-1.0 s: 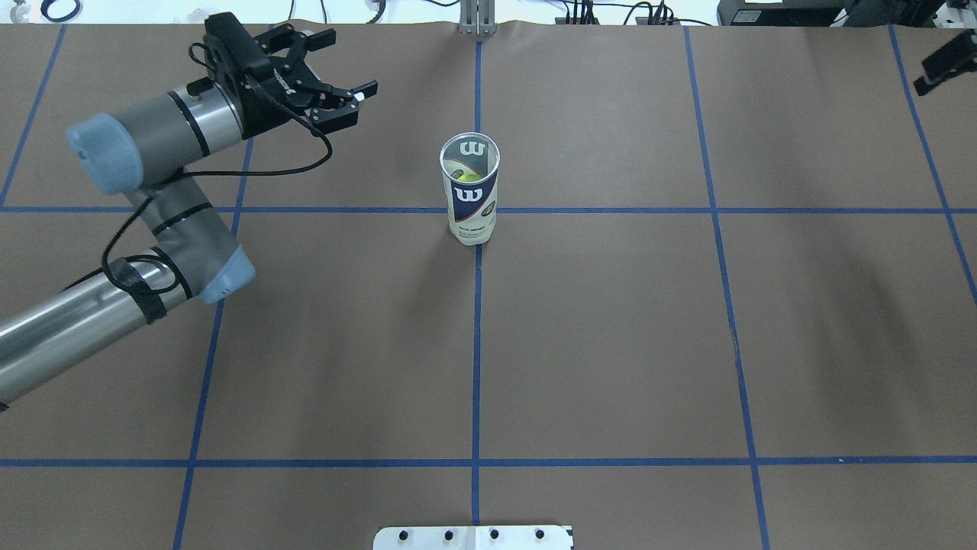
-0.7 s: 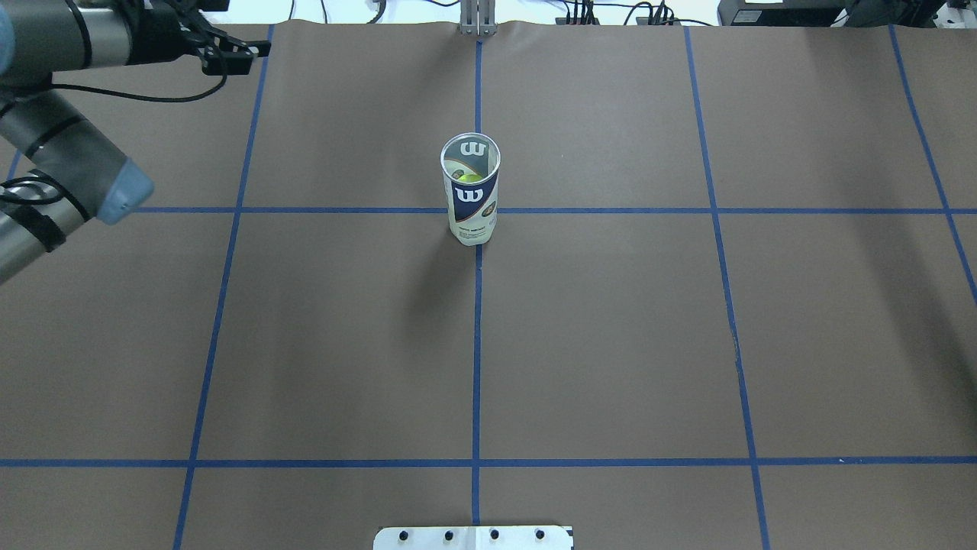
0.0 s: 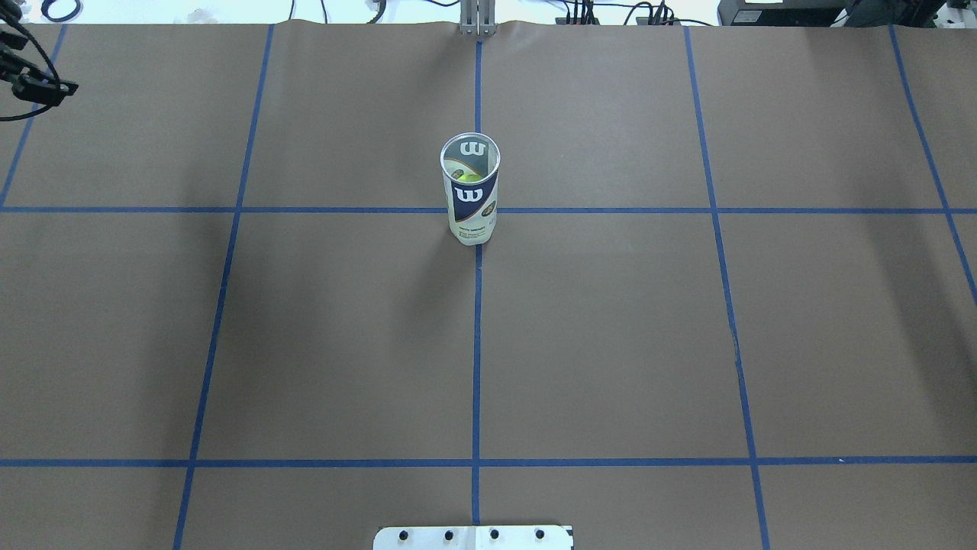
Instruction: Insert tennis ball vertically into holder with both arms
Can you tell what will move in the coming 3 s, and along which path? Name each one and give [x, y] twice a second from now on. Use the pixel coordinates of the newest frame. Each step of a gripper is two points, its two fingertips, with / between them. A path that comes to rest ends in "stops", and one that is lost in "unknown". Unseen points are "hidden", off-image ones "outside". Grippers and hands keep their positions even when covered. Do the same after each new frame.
robot's left gripper: [22, 50]/[69, 91] outside outside outside outside outside outside

